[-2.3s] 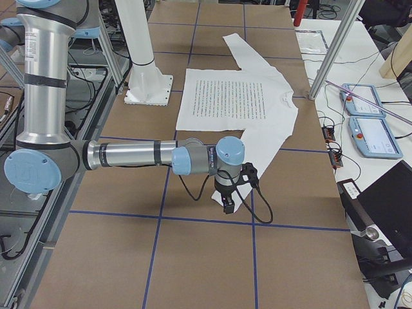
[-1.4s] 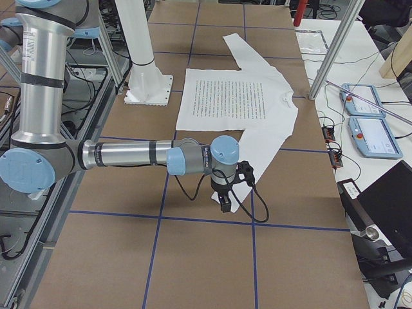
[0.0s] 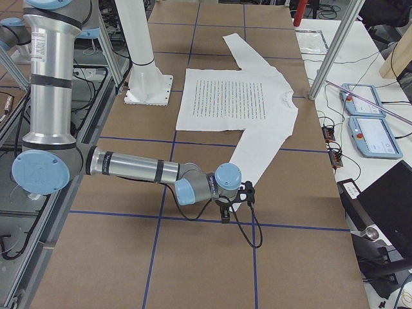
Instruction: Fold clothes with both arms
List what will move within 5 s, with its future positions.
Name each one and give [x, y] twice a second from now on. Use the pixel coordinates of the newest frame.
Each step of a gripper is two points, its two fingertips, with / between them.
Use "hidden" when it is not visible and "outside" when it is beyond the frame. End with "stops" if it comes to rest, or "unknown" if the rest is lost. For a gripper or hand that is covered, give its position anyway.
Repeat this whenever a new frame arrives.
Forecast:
robot's right gripper: [224, 196]/[225, 216] [231, 192]/[229, 210] [234, 197]/[232, 215] [232, 202]/[229, 219] [231, 202]/[229, 218] [230, 203]/[229, 216] [230, 207]/[230, 208] [235, 191]/[235, 192] [243, 147]/[243, 147] [254, 102]/[254, 102] [254, 71]/[254, 71]

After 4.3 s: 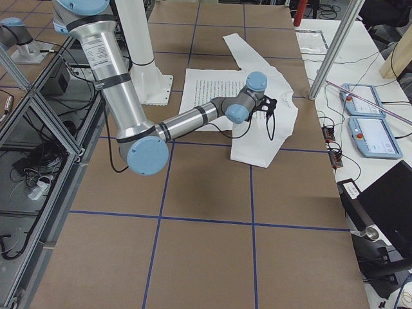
robot's left gripper: outside outside outside outside outside outside outside/[226, 0] [230, 8]/[228, 11] [230, 23]/[229, 26] [235, 28]/[234, 31] [234, 32]/[234, 35]
robot's right gripper: [249, 118]/[249, 119] [256, 81]/[256, 81] [249, 66]/[249, 66] [244, 65]/[244, 65] [243, 63]/[243, 63] [243, 62]/[243, 63] [244, 54]/[241, 64] [248, 52]/[243, 65] [252, 60]/[246, 73] stops

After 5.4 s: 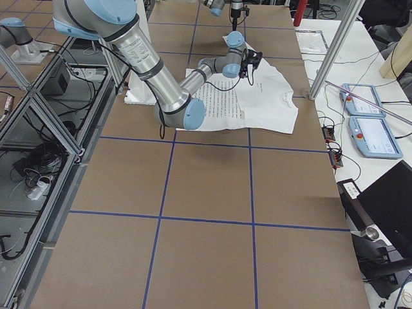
robot's left gripper: [234, 33]/[233, 36] [234, 34]/[233, 36] [234, 35]/[234, 35] [238, 32]/[238, 32] [245, 41]/[245, 41] [248, 64]/[248, 64] [248, 89]/[248, 89] [241, 101]/[241, 101] [241, 105]/[243, 105] [236, 95]/[239, 95] [227, 71]/[229, 72]
robot's right gripper: [252, 63]/[246, 77] [252, 63]/[246, 77] [251, 63]/[245, 76] [250, 66]/[244, 80] [256, 83]/[250, 98] [254, 109]/[250, 126] [253, 117]/[249, 134] [253, 118]/[248, 135] [253, 119]/[248, 136] [241, 114]/[235, 130] [214, 112]/[205, 125]

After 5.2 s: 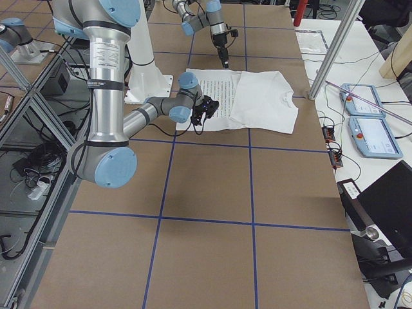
robot's left gripper: [224, 65]/[226, 66] [214, 59]/[216, 61] [204, 63]/[206, 65] [201, 62]/[204, 65] [201, 62]/[204, 65] [199, 63]/[201, 65] [188, 65]/[191, 68] [184, 66]/[187, 70] [184, 67]/[187, 71] [186, 68]/[188, 71] [187, 70]/[187, 70]
robot's right gripper: [208, 112]/[198, 124] [194, 114]/[183, 124] [186, 118]/[175, 127] [184, 120]/[174, 129] [182, 123]/[174, 130] [179, 125]/[178, 126] [178, 121]/[177, 121] stops

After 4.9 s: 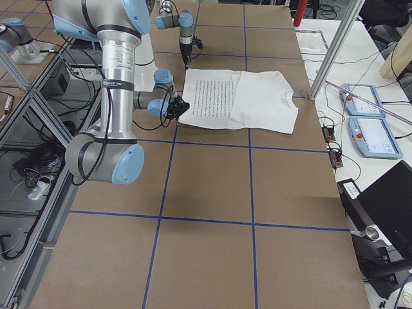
white printed long-sleeved shirt: [238, 100] [238, 99] [234, 97] [226, 94] [230, 95] [237, 97] [241, 97] [245, 97] [248, 97] stops
robot's left gripper: [187, 70]/[187, 70] [187, 67]/[187, 67] [180, 59]/[180, 59] [171, 54]/[171, 54] [186, 46]/[186, 46] [218, 48]/[218, 48] [249, 52]/[249, 52] [260, 59]/[260, 59] [262, 63]/[262, 64] stops
robot's right gripper: [178, 119]/[177, 120] [178, 118]/[177, 118] [172, 111]/[172, 111] [165, 103]/[164, 103] [183, 101]/[183, 101] [214, 98]/[214, 99] [243, 108]/[242, 109] [263, 116]/[263, 117] [268, 118]/[268, 118] stops

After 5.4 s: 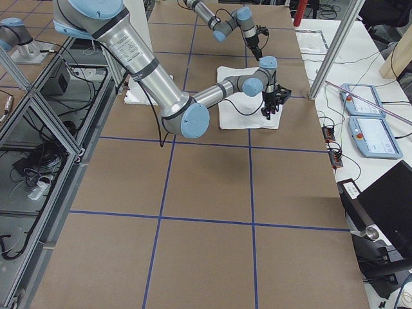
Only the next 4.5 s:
white printed long-sleeved shirt: [249, 97] [249, 97] [249, 97] [249, 97] [249, 97] [249, 97] [240, 99] [222, 103] [205, 106] [196, 108]
robot's left gripper: [259, 61]/[261, 63] [258, 60]/[261, 62] [258, 60]/[261, 62] [258, 59]/[261, 61] [258, 59]/[261, 61] [259, 59]/[261, 61] [258, 58]/[260, 59] [243, 55]/[245, 56] [215, 65]/[219, 67] [203, 71]/[207, 74]
robot's right gripper: [273, 113]/[269, 118] [254, 108]/[247, 116] [237, 115]/[227, 122] [231, 120]/[221, 127] [230, 121]/[221, 127] [225, 123]/[224, 124] [210, 115]/[210, 115] [177, 108]/[177, 108] [157, 106]/[157, 106] [150, 104]/[150, 104]

